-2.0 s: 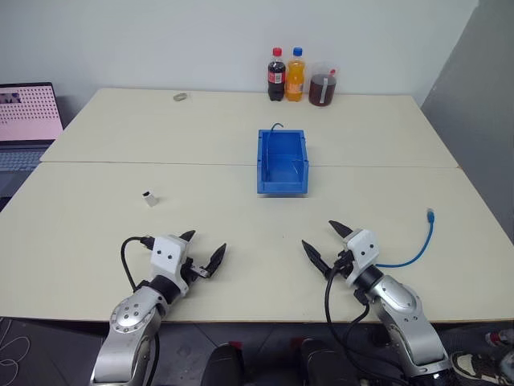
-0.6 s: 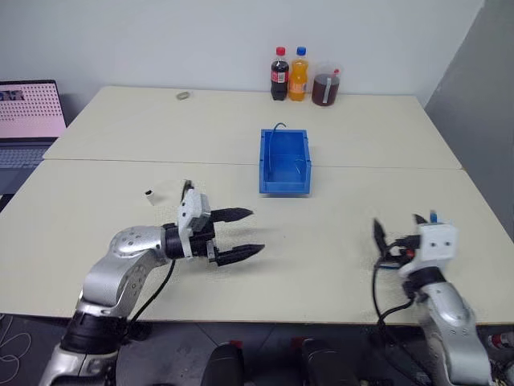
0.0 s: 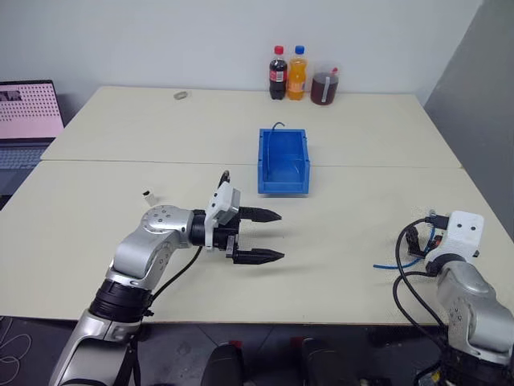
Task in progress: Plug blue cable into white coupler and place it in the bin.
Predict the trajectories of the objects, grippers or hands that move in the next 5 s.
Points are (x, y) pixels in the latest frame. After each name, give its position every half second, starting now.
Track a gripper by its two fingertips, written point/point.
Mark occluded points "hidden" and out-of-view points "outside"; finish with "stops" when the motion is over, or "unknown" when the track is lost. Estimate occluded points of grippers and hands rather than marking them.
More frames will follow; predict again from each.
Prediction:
blue network cable: (418, 252) (418, 252) (423, 248) (381, 244) (333, 245) (294, 244) (294, 245) (299, 249) (307, 240) (330, 208) (341, 193)
left gripper: (282, 218)/(285, 255) (282, 218)/(285, 255) (274, 224)/(278, 260) (253, 231)/(259, 264) (233, 234)/(242, 264) (222, 234)/(233, 262) (238, 232)/(244, 261) (244, 246)/(247, 256) (252, 240)/(254, 246) (267, 222)/(268, 227) (272, 213)/(272, 219)
right gripper: (410, 226)/(447, 226) (420, 233)/(438, 233) (417, 231)/(422, 227) (364, 232)/(364, 221) (315, 251)/(314, 229) (280, 266)/(279, 235) (279, 266)/(284, 235) (278, 263)/(285, 233) (286, 270)/(294, 238) (280, 243)/(292, 220) (271, 220)/(279, 203)

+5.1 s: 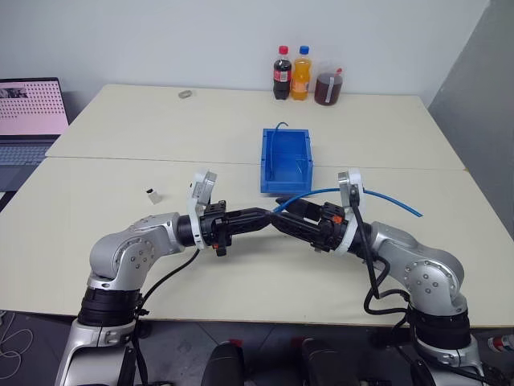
blue network cable: (343, 191) (348, 191) (348, 192) (352, 192) (354, 191) (354, 191) (353, 191) (352, 191) (351, 191) stops
left gripper: (272, 212)/(272, 218) (275, 213)/(277, 219) (267, 212)/(272, 226) (217, 211)/(238, 230) (145, 220)/(183, 213) (131, 207)/(176, 197) (139, 199)/(169, 190) (147, 195)/(161, 189) (144, 197)/(165, 190) (139, 198)/(172, 192) (146, 196)/(167, 192)
right gripper: (269, 216)/(275, 200) (271, 209)/(273, 205) (274, 214)/(276, 209) (279, 212)/(282, 207) (283, 210)/(285, 205) (283, 209)/(286, 204) (283, 209)/(285, 204) (282, 210)/(285, 205) (281, 210)/(283, 206) stops

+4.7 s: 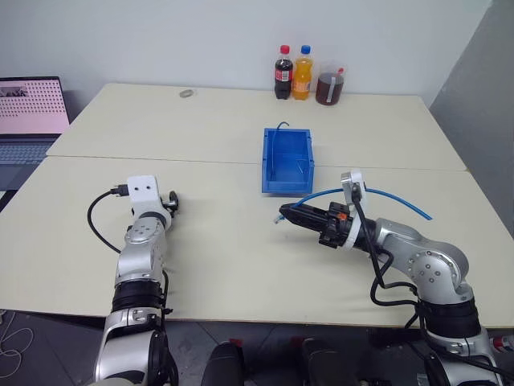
blue network cable: (349, 191) (346, 192) (356, 197) (366, 207) (355, 213) (322, 210) (316, 209) (313, 208) (309, 206) (312, 211) (336, 169)
white coupler: hidden hidden hidden (226, 227) (260, 245) (263, 244) (263, 244) (263, 245) (263, 247) (262, 250) (273, 204)
left gripper: (138, 197)/(173, 192) (152, 195)/(162, 192) (186, 207)/(195, 208) (228, 225)/(236, 232) (262, 239)/(269, 255) (266, 239)/(271, 254) (266, 239)/(271, 254) (266, 240)/(272, 255) (265, 242)/(271, 256) (264, 242)/(267, 262) (236, 192)/(255, 214)
right gripper: (279, 211)/(281, 206) (276, 212)/(279, 207) (283, 217)/(286, 212) (290, 228)/(293, 222) (282, 238)/(285, 231) (263, 238)/(265, 231) (259, 239)/(261, 231) (258, 240)/(260, 233) (257, 242)/(259, 236) (259, 247)/(261, 240) (273, 197)/(276, 190)

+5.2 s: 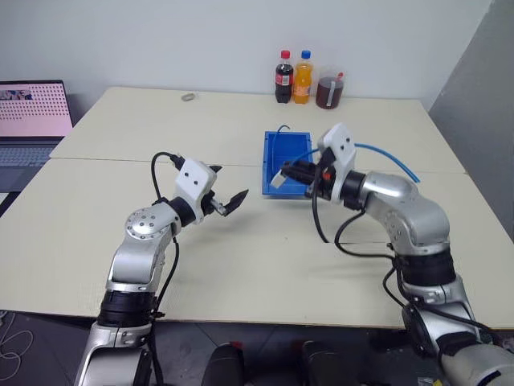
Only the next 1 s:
blue network cable: (348, 148) (312, 110) (300, 133)
white coupler: (278, 180) (287, 163) (284, 161)
left gripper: (222, 166)/(249, 189) (234, 157)/(261, 178) (214, 161)/(242, 179)
right gripper: (280, 170)/(284, 164) (284, 144)/(286, 140) (313, 170)/(324, 147)

